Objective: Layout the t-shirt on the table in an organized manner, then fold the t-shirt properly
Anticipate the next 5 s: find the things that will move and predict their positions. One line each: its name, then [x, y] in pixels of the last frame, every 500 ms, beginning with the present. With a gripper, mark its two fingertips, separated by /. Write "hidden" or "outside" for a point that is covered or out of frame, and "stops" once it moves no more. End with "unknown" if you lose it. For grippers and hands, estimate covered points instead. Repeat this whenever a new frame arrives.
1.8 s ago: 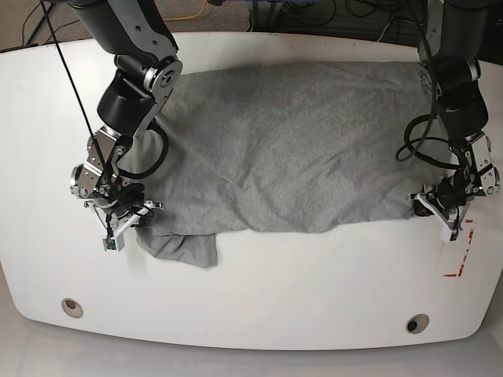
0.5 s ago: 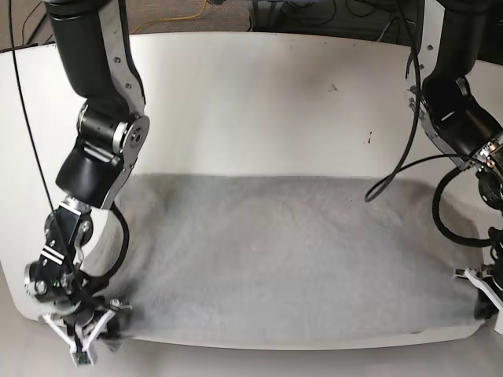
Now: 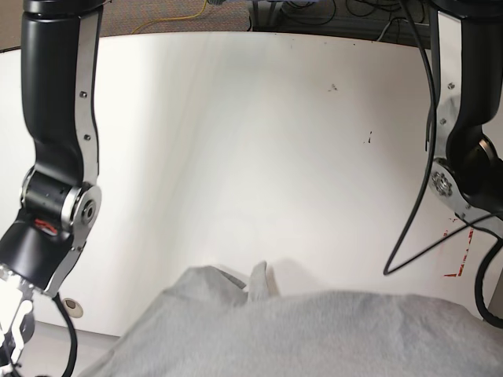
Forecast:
grey t-shirt: [295, 346] [314, 369] [279, 298] [250, 238] [250, 220] [250, 211] stops
robot's left gripper: outside outside [484, 333]/[483, 332] [465, 213]/[464, 213] [457, 160]/[456, 160] [455, 154]/[455, 154] [448, 192]/[427, 185] [445, 221]/[421, 220] [442, 215]/[418, 214] [429, 207]/[404, 204] [420, 194]/[396, 192]
robot's right gripper: outside outside [40, 285]/[37, 286] [103, 165]/[100, 166] [119, 130]/[116, 131] [119, 123]/[116, 124] [126, 122]/[109, 124] [130, 124]/[105, 128] [113, 134]/[86, 139] [116, 142]/[89, 146] [129, 137]/[104, 141]

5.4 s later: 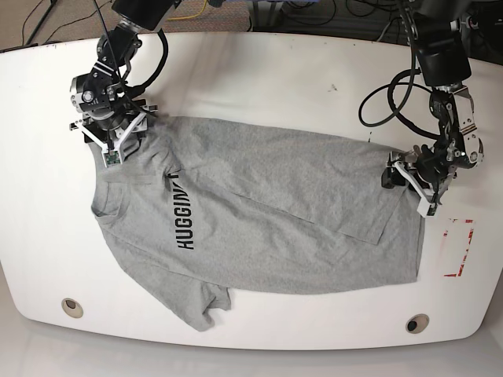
grey t-shirt: [250, 211] [251, 206] [252, 194] [256, 160] [258, 146] stops
robot's left gripper: [408, 192]/[385, 189] [400, 182]/[391, 181] [408, 157]/[403, 156] [415, 117]/[409, 114] [427, 97]/[421, 93] [448, 129]/[428, 117] [471, 188]/[449, 178] [471, 211]/[449, 202] [467, 208]/[446, 202] [470, 221]/[449, 217] [470, 219]/[449, 214]
robot's right gripper: [137, 138]/[112, 141] [129, 137]/[111, 137] [115, 124]/[113, 124] [110, 92]/[108, 92] [114, 73]/[100, 75] [120, 86]/[87, 90] [106, 132]/[74, 133] [98, 162]/[65, 165] [117, 204]/[86, 206] [137, 237]/[111, 235] [145, 240]/[122, 236]

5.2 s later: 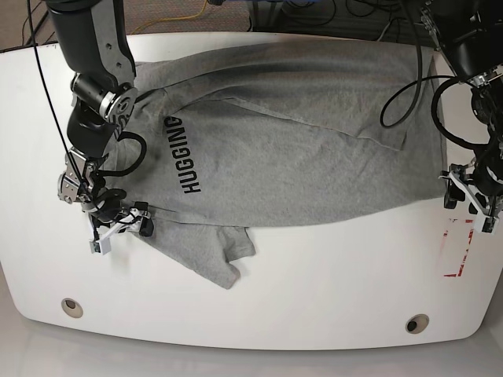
grey t-shirt: [259, 142] [259, 142] [259, 142] [259, 142] [259, 142] [259, 142] [259, 142] [259, 142] [259, 142] [260, 148] [266, 170]
robot's left gripper: [469, 215]/[448, 211] [469, 214]/[448, 209] [462, 196]/[443, 194] [463, 191]/[445, 195] [463, 189]/[442, 196] [451, 193]/[429, 198] [436, 194]/[423, 195] [419, 195]/[417, 195] [420, 197]/[419, 197] [431, 228]/[430, 228] [435, 269]/[434, 268]
robot's right gripper: [147, 236]/[125, 232] [158, 233]/[135, 230] [155, 227]/[148, 226] [153, 226]/[151, 225] [153, 225]/[151, 225] [153, 226]/[151, 225] [153, 226]/[152, 225] [153, 226]/[152, 225] [150, 224]/[148, 224] [128, 226]/[126, 226] [116, 247]/[114, 248]

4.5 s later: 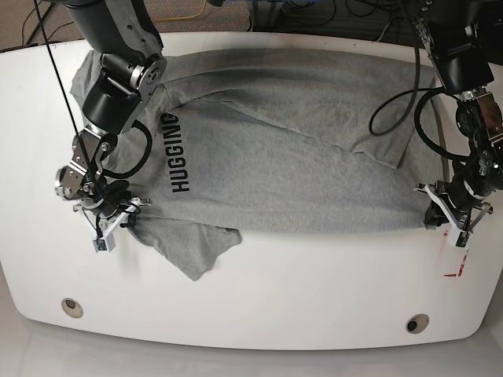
grey t-shirt: [260, 148] [266, 170] [255, 289] [261, 297] [266, 306] [271, 314] [250, 251] [249, 220] [251, 210] [252, 213] [253, 216]
robot's left gripper: [431, 228]/[430, 228] [435, 269]/[434, 268] [450, 372]/[448, 371] outside outside [469, 363]/[468, 363] [453, 256]/[452, 256] [454, 190]/[452, 189] [448, 159]/[447, 158] [449, 186]/[448, 186] [447, 197]/[446, 197]
robot's right gripper: [128, 226]/[126, 226] [116, 247]/[114, 248] [89, 343]/[87, 343] outside outside [41, 294]/[39, 295] [71, 197]/[69, 198] [99, 148]/[97, 148] [99, 143]/[97, 143] [98, 163]/[96, 163] [103, 167]/[101, 167]

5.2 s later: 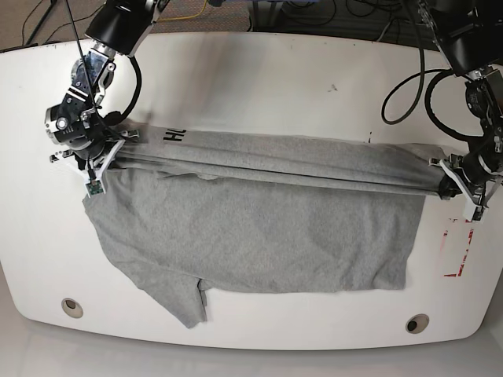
grey t-shirt: [253, 216] [251, 210] [251, 210] [251, 210] [251, 210] [250, 210] [248, 209] [248, 209] [248, 209] [247, 201] [245, 185]
robot's left gripper: [447, 198]/[445, 197] [449, 202]/[429, 198] [459, 230]/[436, 224] [461, 208]/[438, 201] [477, 192]/[454, 189] [474, 179]/[452, 176] [454, 169]/[433, 167] [436, 163]/[415, 160] [428, 164]/[408, 161] [418, 153]/[417, 152] [420, 130]/[418, 129]
robot's right gripper: [104, 166]/[102, 167] [111, 160]/[75, 166] [109, 159]/[64, 166] [121, 137]/[76, 141] [125, 133]/[91, 131] [114, 135]/[104, 134] [111, 135]/[106, 134] [111, 135]/[106, 134] [111, 136]/[105, 136] [100, 135]/[97, 135] [91, 118]/[88, 119]

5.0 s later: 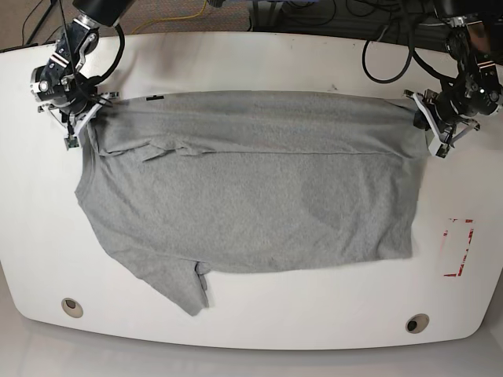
grey t-shirt: [245, 185] [244, 160] [244, 152] stops
robot's left gripper: [420, 130]/[418, 129] [425, 105]/[423, 104] [426, 97]/[423, 95] [434, 106]/[421, 98] [438, 123]/[425, 113] [441, 134]/[427, 125] stops
robot's right gripper: [91, 118]/[88, 119] [88, 88]/[85, 89] [91, 82]/[77, 84] [93, 94]/[60, 101] [107, 112]/[73, 118] [133, 123]/[100, 130] [157, 123]/[128, 129] [161, 116]/[134, 121] [148, 118]/[146, 118] [142, 128]/[139, 129] [140, 146]/[138, 146]

